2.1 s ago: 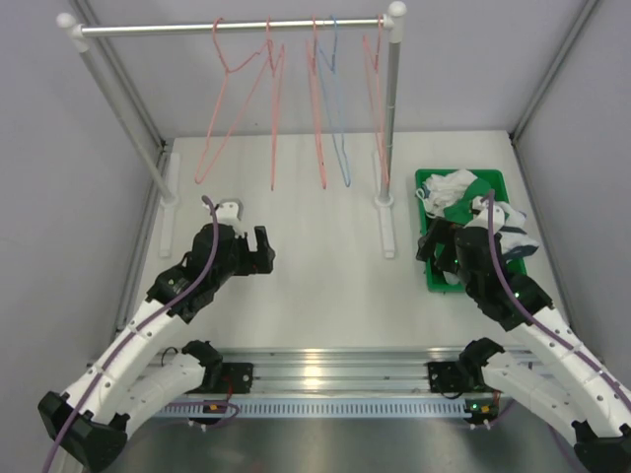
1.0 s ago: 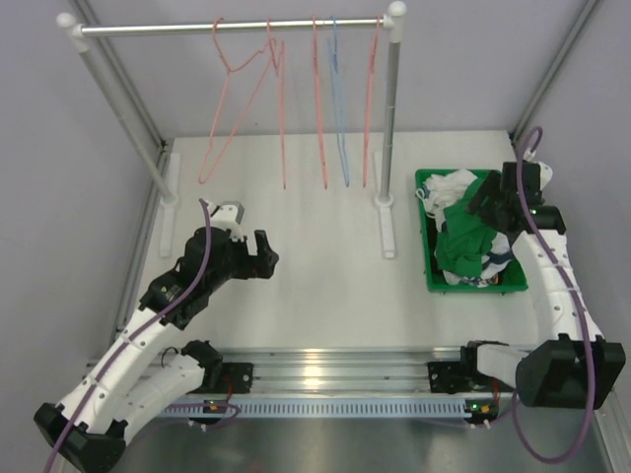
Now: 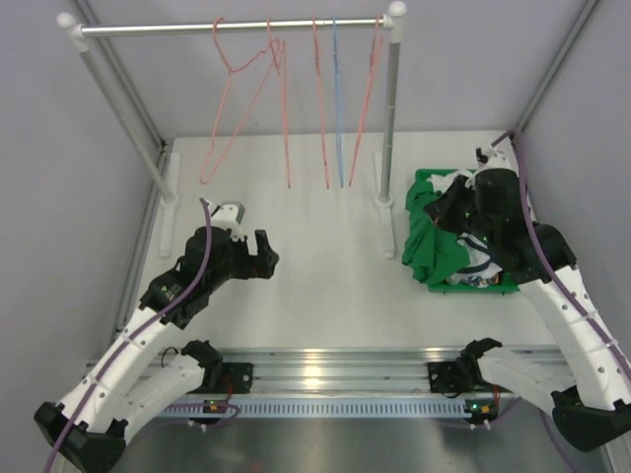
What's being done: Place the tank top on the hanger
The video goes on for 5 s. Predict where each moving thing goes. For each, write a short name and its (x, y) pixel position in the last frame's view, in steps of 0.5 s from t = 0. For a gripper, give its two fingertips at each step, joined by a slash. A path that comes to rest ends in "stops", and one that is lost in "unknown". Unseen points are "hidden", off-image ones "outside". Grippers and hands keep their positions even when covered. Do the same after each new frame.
green tank top: (432, 236) (398, 270) (382, 287) (382, 288) (382, 288) (381, 286) (380, 280) (377, 264) (364, 238) (339, 235) (348, 280)
robot's left gripper: (242, 254)/(276, 256) (252, 260)/(284, 260) (281, 284)/(308, 283) (317, 287)/(335, 288) (335, 290)/(350, 290) (348, 286)/(348, 286) (345, 278)/(345, 278) (322, 267)/(322, 267) (285, 201)/(285, 201) (279, 165)/(279, 165) (297, 245)/(297, 245)
robot's right gripper: (427, 207)/(429, 208) (357, 288)/(358, 288) (348, 312)/(365, 310) (411, 282)/(421, 284) (424, 272)/(435, 275) (412, 272)/(431, 277) (420, 275)/(421, 275) (424, 234)/(425, 234) (426, 168)/(427, 167) (413, 145)/(414, 145) (409, 244)/(410, 244)

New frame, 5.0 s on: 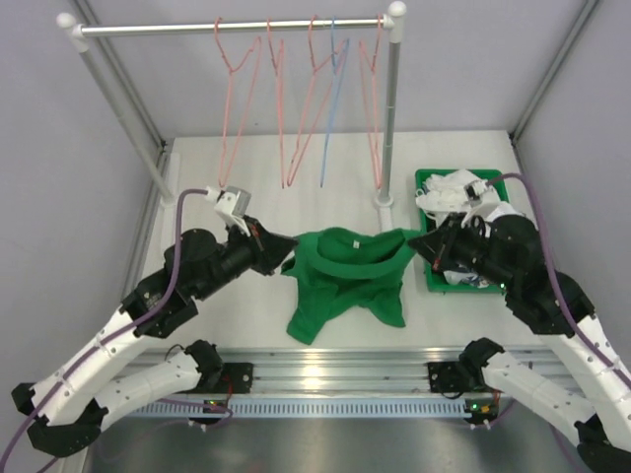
green tank top: (348, 278) (345, 301) stops
pink wire hanger: (236, 102) (234, 102) (237, 102) (233, 102) (236, 102) (237, 102) (235, 102) (237, 102) (232, 99) (221, 96) (213, 135)
robot's left gripper: (296, 240)/(296, 240) (305, 296)/(305, 296) (285, 294)/(296, 292) (252, 256)/(270, 255) (201, 136)/(241, 129) (197, 90)/(232, 85) (225, 113)/(249, 112) (232, 117)/(236, 117) (228, 111)/(229, 111) (218, 101)/(219, 100) (210, 136)/(211, 136)
robot's right gripper: (410, 239)/(411, 239) (394, 298)/(395, 298) (386, 300)/(403, 302) (392, 287)/(411, 289) (393, 288)/(412, 290) (391, 289)/(409, 291) (393, 289)/(408, 290) (396, 289)/(405, 290) stops

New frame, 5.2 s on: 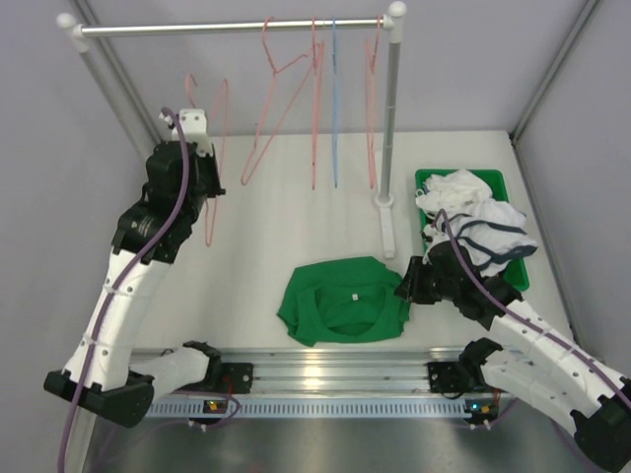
pink wire hanger: (211, 155) (239, 228) (261, 255) (270, 267) (296, 288) (312, 301) (314, 304) (316, 306) (317, 307) (320, 306) (333, 302)
robot's left gripper: (210, 166)/(211, 166) (240, 252)/(240, 252) (254, 265)/(254, 265) (262, 279)/(263, 280) (289, 309)/(290, 309) (298, 310)/(298, 310) (300, 315)/(301, 316) (301, 316)/(301, 316) (301, 316)/(301, 316) (303, 316)/(303, 316) (319, 310)/(320, 310)
robot's right gripper: (396, 291)/(402, 291) (397, 285)/(403, 285) (397, 284)/(404, 284) (392, 288)/(398, 288) (389, 294)/(395, 294) (384, 294)/(392, 293) (387, 298)/(392, 297) (386, 296)/(396, 295) (387, 297)/(394, 296) (396, 293)/(397, 293) (393, 282)/(394, 282)

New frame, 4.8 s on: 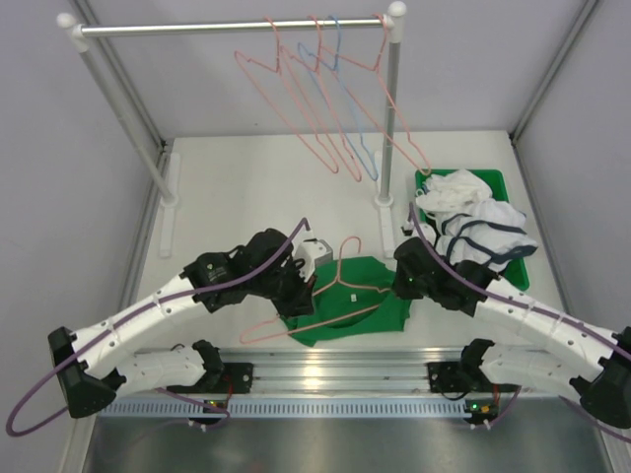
pink wire hanger: (328, 303) (344, 301) (360, 298) (369, 299) (373, 302) (375, 303) (376, 305) (380, 309) stops
robot's left gripper: (313, 311)/(313, 311) (330, 308)/(331, 309) (351, 306)/(351, 306) (359, 308)/(359, 308) (361, 311)/(361, 311) (361, 312)/(361, 313) (361, 313)/(361, 313) (352, 294)/(359, 300) (312, 293)/(324, 298) (308, 289)/(322, 294) (313, 291)/(323, 295)
robot's right gripper: (394, 286)/(394, 286) (393, 280)/(394, 280) (397, 277)/(397, 277) (398, 276)/(408, 275) (382, 275)/(402, 270) (366, 277)/(381, 273) (371, 275)/(373, 275) (376, 280)/(378, 280) stops

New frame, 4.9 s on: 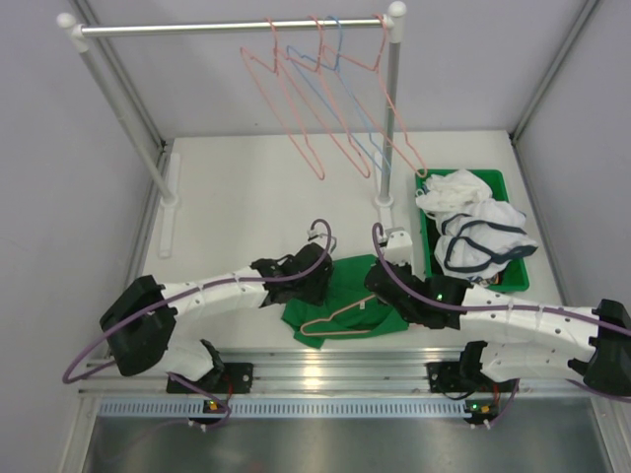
pink wire hanger: (381, 309) (384, 308) (385, 309) (386, 307) (388, 307) (390, 307) (384, 306) (375, 301) (368, 297) stops
robot's left gripper: (311, 290)/(324, 295) (316, 296)/(316, 296) (307, 300)/(307, 300) (302, 305)/(302, 305) (301, 304)/(301, 304) (298, 309)/(299, 309) (309, 298)/(309, 298) (321, 290)/(321, 290) (312, 279)/(324, 284) (304, 279)/(318, 288) (310, 285)/(323, 298)
robot's right gripper: (380, 280)/(382, 280) (385, 279)/(387, 278) (389, 278)/(391, 278) (388, 276)/(391, 276) (390, 277)/(393, 277) (393, 277)/(395, 277) (392, 278)/(394, 278) (376, 268)/(378, 268) (369, 266)/(372, 266) stops

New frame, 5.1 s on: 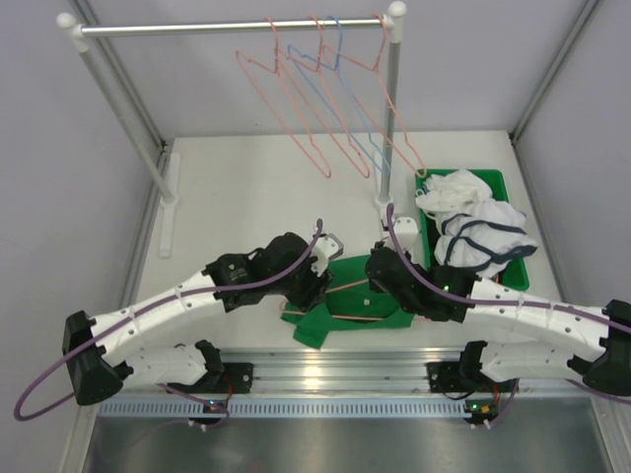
green tank top: (347, 299) (348, 298) (350, 298) (350, 298) (351, 299) (348, 295) (333, 275) (300, 259) (278, 253) (254, 235) (228, 217)
pink wire hanger: (368, 297) (371, 297) (373, 297) (371, 295) (362, 281) (341, 266) (302, 241) (254, 205) (217, 190) (197, 175) (179, 152)
robot's left gripper: (310, 286)/(322, 300) (313, 297)/(322, 311) (327, 307)/(327, 309) (325, 308)/(326, 310) (323, 307)/(325, 308) (312, 298)/(314, 299) (281, 274)/(283, 274) (240, 236)/(243, 236) (209, 213)/(211, 212) (191, 206)/(194, 206) (171, 189)/(174, 188)
robot's right gripper: (370, 267)/(372, 267) (371, 266)/(374, 266) (375, 267)/(377, 267) (371, 267)/(374, 266) (360, 265)/(381, 262) (358, 257)/(392, 253) (370, 249)/(406, 246) (373, 250)/(410, 245) (375, 252)/(412, 244) (376, 253)/(412, 241) (370, 251)/(406, 238)

